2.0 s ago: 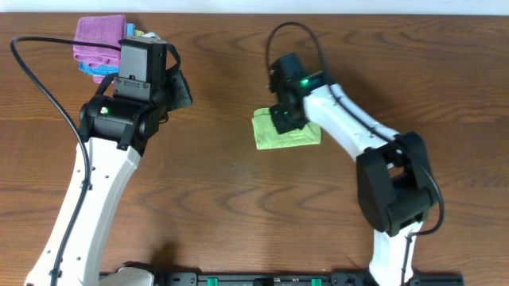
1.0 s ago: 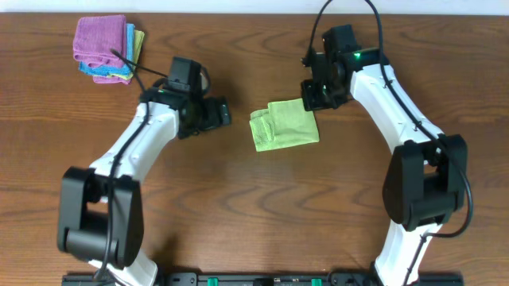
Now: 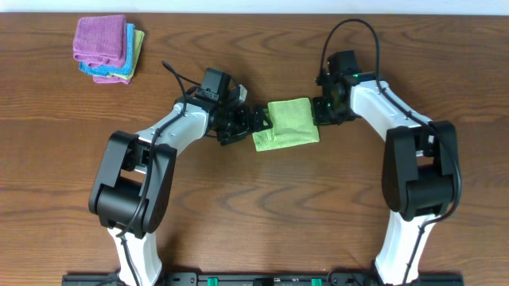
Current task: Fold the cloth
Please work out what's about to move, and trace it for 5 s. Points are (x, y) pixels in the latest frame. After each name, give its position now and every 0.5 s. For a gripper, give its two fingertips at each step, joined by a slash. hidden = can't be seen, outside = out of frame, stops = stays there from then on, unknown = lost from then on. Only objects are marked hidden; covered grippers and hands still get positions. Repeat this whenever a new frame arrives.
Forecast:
light green cloth: (285, 125) (274, 130) (273, 131) (255, 100) (158, 39) (79, 4) (99, 15) (99, 11) (99, 22) (99, 31) (96, 32)
robot's left gripper: (246, 136)/(272, 126) (252, 139)/(277, 127) (250, 141)/(271, 133) (254, 130)/(254, 129) (159, 5)/(160, 4) outside (93, 12)/(93, 12) (93, 9)/(94, 8) (93, 37)/(98, 15) (88, 56)/(91, 22) (77, 67)/(87, 31)
robot's right gripper: (319, 119)/(319, 119) (295, 125)/(295, 125) (292, 127)/(292, 127) (295, 128)/(295, 128) (315, 107)/(315, 107) (315, 104)/(315, 104) (314, 99)/(314, 99) stops

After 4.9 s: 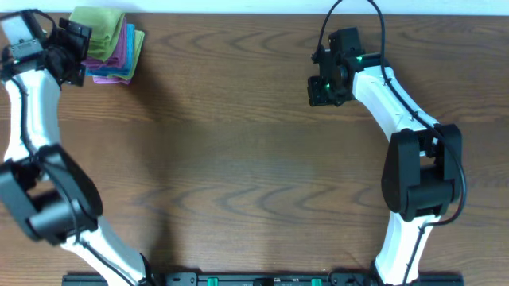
robot's left gripper: (83, 64)/(88, 28) (106, 90)/(146, 70) (133, 183)/(178, 178) (138, 189)/(181, 183) (128, 186)/(172, 181) (128, 175)/(170, 176) (131, 180)/(171, 179) stops
robot's right gripper: (314, 97)/(314, 97) (349, 82)/(349, 82) (380, 187)/(384, 185) (359, 212)/(407, 196) (359, 219)/(406, 203) (359, 219)/(405, 203) (359, 219)/(405, 203) (359, 219)/(405, 203) (359, 219)/(405, 203) (359, 195)/(407, 181) (352, 201)/(395, 191)

